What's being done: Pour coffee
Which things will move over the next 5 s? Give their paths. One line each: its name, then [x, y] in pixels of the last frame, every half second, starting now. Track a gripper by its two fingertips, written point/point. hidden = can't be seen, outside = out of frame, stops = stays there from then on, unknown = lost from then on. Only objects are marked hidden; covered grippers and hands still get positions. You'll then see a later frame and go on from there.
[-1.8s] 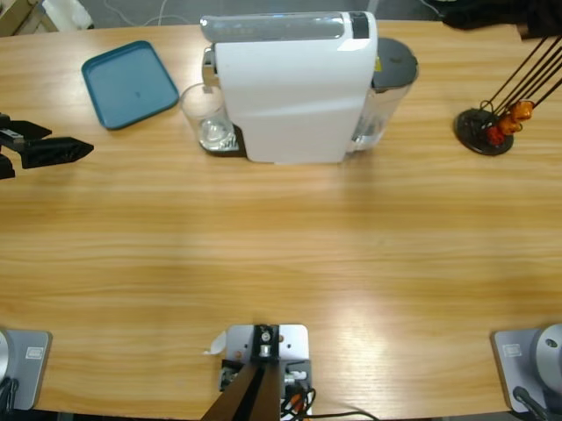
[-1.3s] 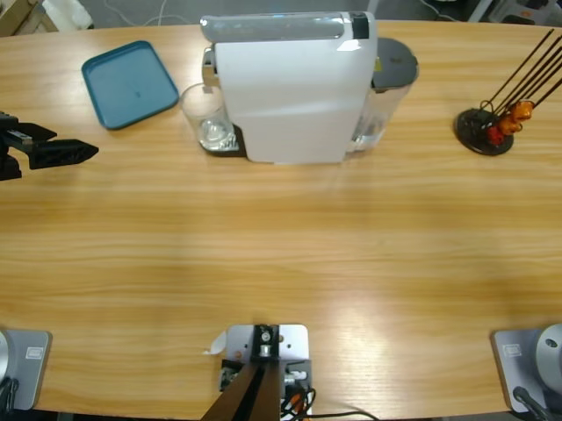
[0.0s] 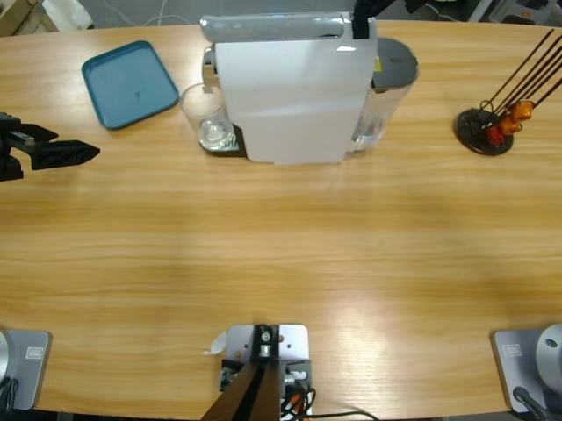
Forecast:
robot's left gripper: [34, 129]/[74, 147] [34, 129]/[74, 147] [34, 129]/[74, 147] [35, 129]/[75, 148] [35, 129]/[75, 148] [35, 129]/[75, 148] [35, 129]/[75, 148] [36, 130]/[76, 148] [34, 127]/[79, 148] [52, 125]/[93, 154] [54, 133]/[94, 166]
robot's right gripper: [376, 0]/[376, 0] [374, 0]/[374, 0] outside outside outside outside [376, 4]/[376, 4] outside [483, 89]/[550, 42] [455, 182]/[502, 135] [467, 190]/[513, 140]

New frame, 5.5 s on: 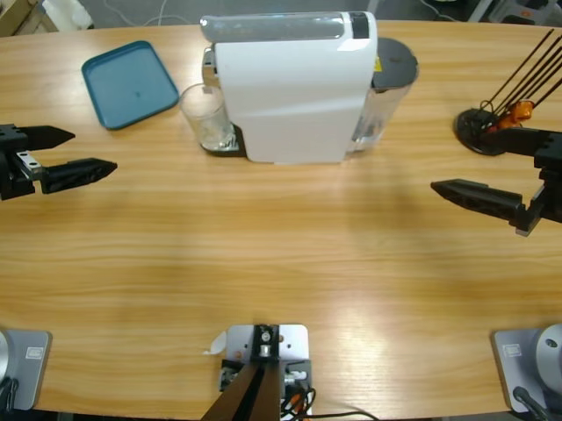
robot's left gripper: [50, 132]/[89, 166] [50, 129]/[89, 163] [52, 130]/[91, 165] [62, 135]/[98, 174] [46, 125]/[84, 165] [45, 122]/[84, 163] [45, 122]/[84, 163] [46, 123]/[84, 163] stops
robot's right gripper: [463, 189]/[510, 141] [460, 189]/[507, 142] [460, 189]/[507, 142] [460, 189]/[507, 142] [459, 190]/[506, 142] [458, 190]/[505, 143] [453, 192]/[499, 146] stops

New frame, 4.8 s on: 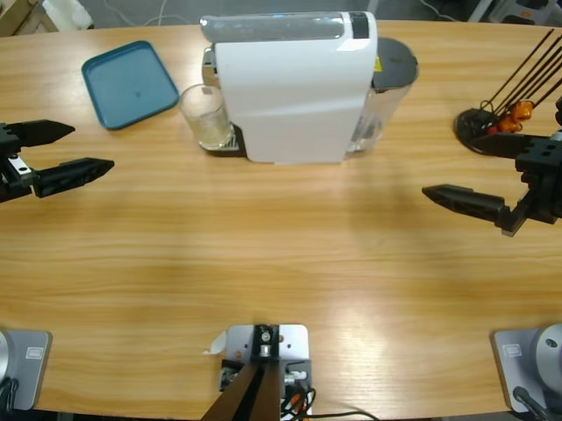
clear glass cup: [207, 117] [207, 117] [207, 117] [207, 117] [207, 117] [209, 117] [210, 118] [210, 118] [179, 114] [152, 101] [128, 86]
robot's left gripper: [48, 127]/[84, 165] [48, 127]/[84, 165] [58, 116]/[95, 153] [105, 107]/[139, 144] [144, 99]/[175, 132] [170, 100]/[198, 130] [185, 90]/[211, 118] [199, 99]/[215, 117] [174, 94]/[191, 110] [82, 44]/[107, 52] [92, 55]/[115, 59]
robot's right gripper: [452, 193]/[498, 146] [452, 193]/[497, 147] [451, 194]/[498, 146] [449, 195]/[495, 148] [448, 195]/[495, 148] [448, 195]/[495, 148] [444, 197]/[490, 151] stops

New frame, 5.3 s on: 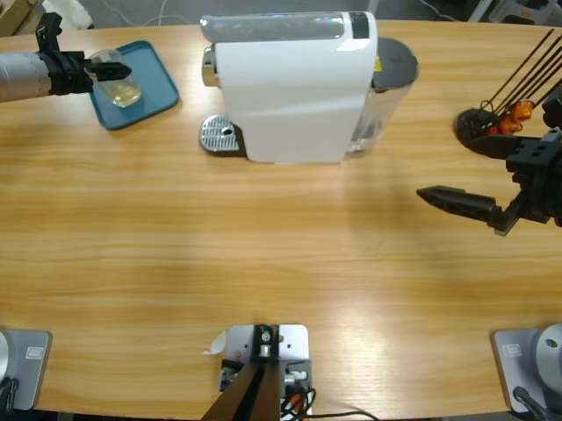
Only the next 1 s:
robot's left gripper: [88, 64]/[123, 66] [68, 67]/[106, 70] [51, 115]/[84, 151]

